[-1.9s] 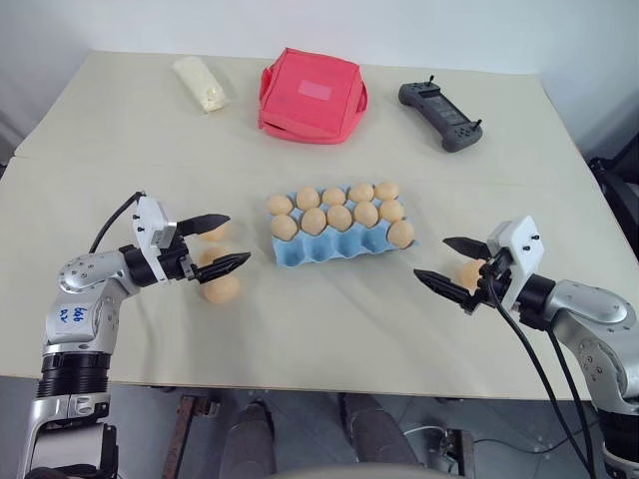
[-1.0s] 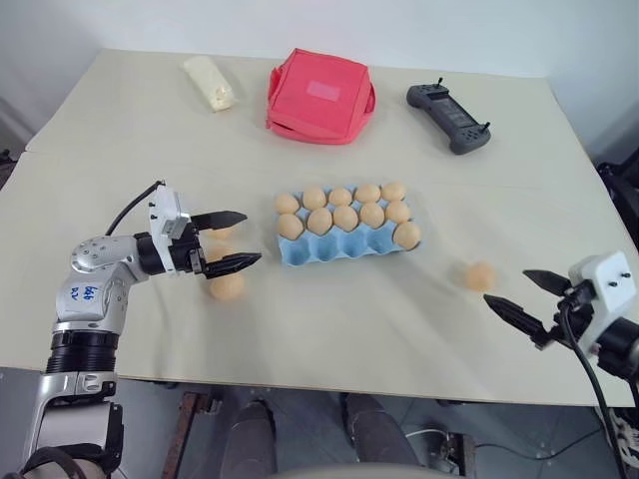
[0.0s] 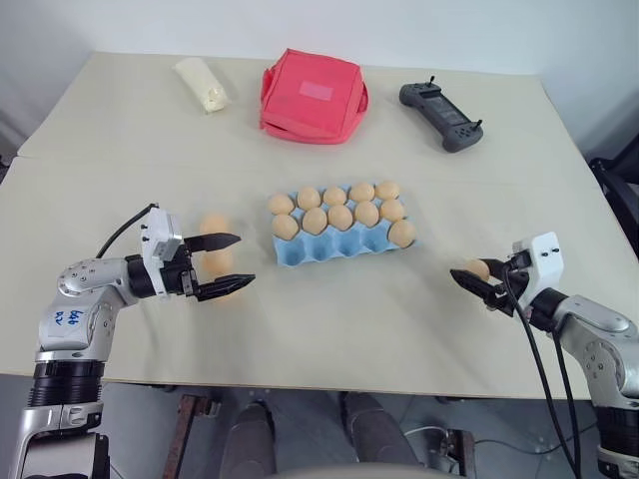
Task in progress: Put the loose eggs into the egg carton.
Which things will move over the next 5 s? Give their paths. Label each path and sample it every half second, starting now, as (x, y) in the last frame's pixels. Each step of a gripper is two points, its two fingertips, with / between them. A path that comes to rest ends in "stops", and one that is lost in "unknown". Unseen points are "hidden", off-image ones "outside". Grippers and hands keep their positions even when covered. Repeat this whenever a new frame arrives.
brown egg: (476, 271) (419, 240) (376, 227) (374, 235) stops
brown egg: (223, 288) (223, 288) (222, 289) (220, 290) (218, 291) (220, 291) (221, 290) (228, 298) (232, 298) (281, 230) (333, 226)
left gripper: (242, 238)/(256, 276) (235, 237)/(252, 275) (230, 238)/(247, 275) (226, 238)/(247, 275) (186, 229)/(219, 258) (173, 259)/(216, 278) (203, 289)/(245, 302) (219, 279)/(257, 293) (226, 284)/(253, 293) (278, 215)/(306, 231) (332, 208)/(355, 230)
right gripper: (476, 259)/(449, 270) (419, 226)/(397, 240) (379, 209)/(356, 225) (375, 201)/(346, 225) (374, 217)/(353, 247) (362, 232)/(355, 272) (356, 236)/(352, 278) (359, 237)/(355, 279) (362, 236)/(355, 277) (389, 239)/(381, 280) (413, 240)/(400, 281)

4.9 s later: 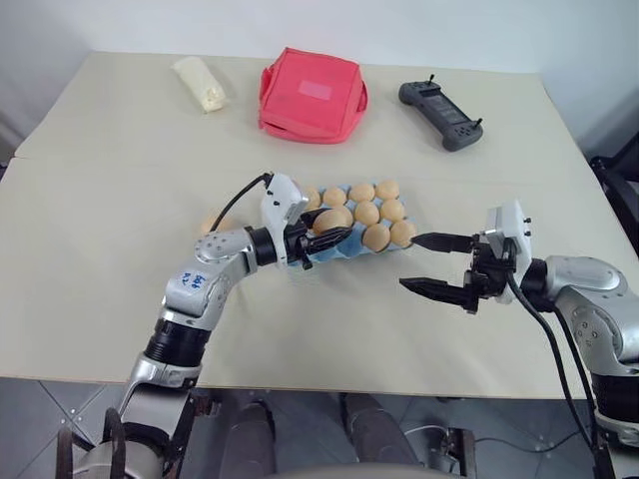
brown egg: (330, 224) (343, 236) (347, 242) stops
brown egg: hidden hidden (216, 259) (216, 259) (214, 261) (218, 263) (262, 220) (303, 226) (317, 244) stops
left gripper: (330, 209)/(352, 230) (340, 204)/(363, 234) (264, 206)/(295, 235) (184, 244)/(222, 263) (187, 257)/(224, 274) (219, 249)/(246, 265) (267, 205)/(288, 225) (309, 211)/(328, 233) (316, 208)/(335, 241) (256, 217)/(283, 245) (181, 230)/(218, 249)
right gripper: (410, 239)/(398, 280) (422, 241)/(406, 282) (420, 236)/(405, 276) (412, 232)/(400, 271) (409, 232)/(399, 271) (409, 232)/(398, 271) (415, 232)/(402, 273) (420, 236)/(403, 276) (420, 231)/(402, 270) (413, 229)/(397, 268) (405, 228)/(392, 268)

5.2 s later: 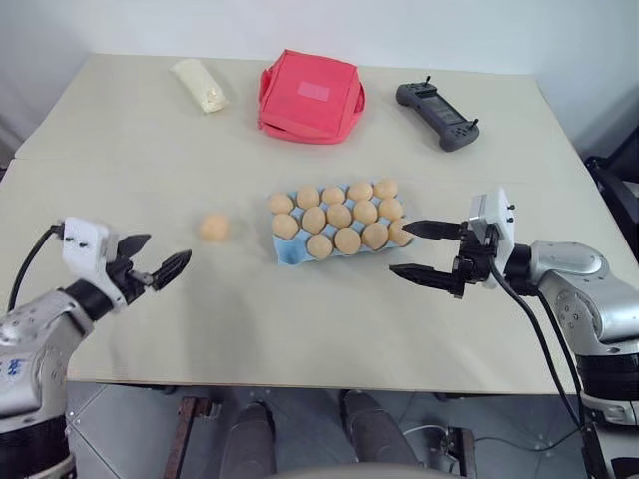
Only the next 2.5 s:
brown egg: (214, 228) (212, 231) (229, 223) (262, 218) (283, 239) (289, 249)
left gripper: (151, 236)/(192, 250) (198, 211)/(231, 227) (224, 210)/(251, 226) (258, 205)/(284, 225) (281, 213)/(303, 239) (289, 202)/(310, 235)
right gripper: (401, 228)/(389, 267) (404, 231)/(390, 270) (410, 232)/(394, 272) (417, 235)/(398, 274) stops

